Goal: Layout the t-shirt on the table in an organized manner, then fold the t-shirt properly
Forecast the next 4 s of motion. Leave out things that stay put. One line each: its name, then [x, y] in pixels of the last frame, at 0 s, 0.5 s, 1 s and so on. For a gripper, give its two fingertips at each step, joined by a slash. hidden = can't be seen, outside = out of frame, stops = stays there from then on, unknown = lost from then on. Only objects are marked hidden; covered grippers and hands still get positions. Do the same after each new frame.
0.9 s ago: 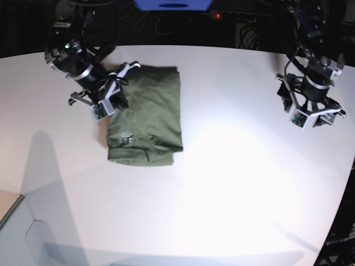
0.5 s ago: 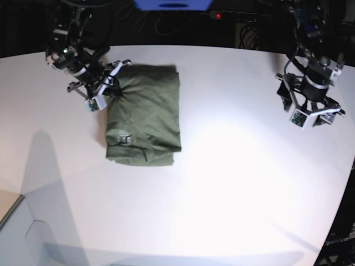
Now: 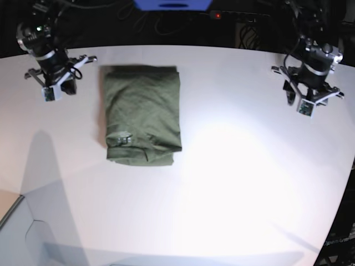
robot's left gripper: [302, 109]/[290, 104] [274, 59]/[273, 59] [244, 55]/[244, 55] [253, 58]/[253, 58] [285, 82]/[285, 82] [281, 43]/[280, 43] [260, 22]/[260, 22] [232, 11]/[232, 11] [245, 31]/[245, 31]
robot's right gripper: [74, 95]/[73, 95] [41, 38]/[41, 38] [59, 24]/[59, 24] [47, 52]/[47, 52] [32, 48]/[31, 48] [19, 32]/[18, 32] [35, 18]/[35, 18] [76, 7]/[76, 7] [101, 4]/[101, 4]

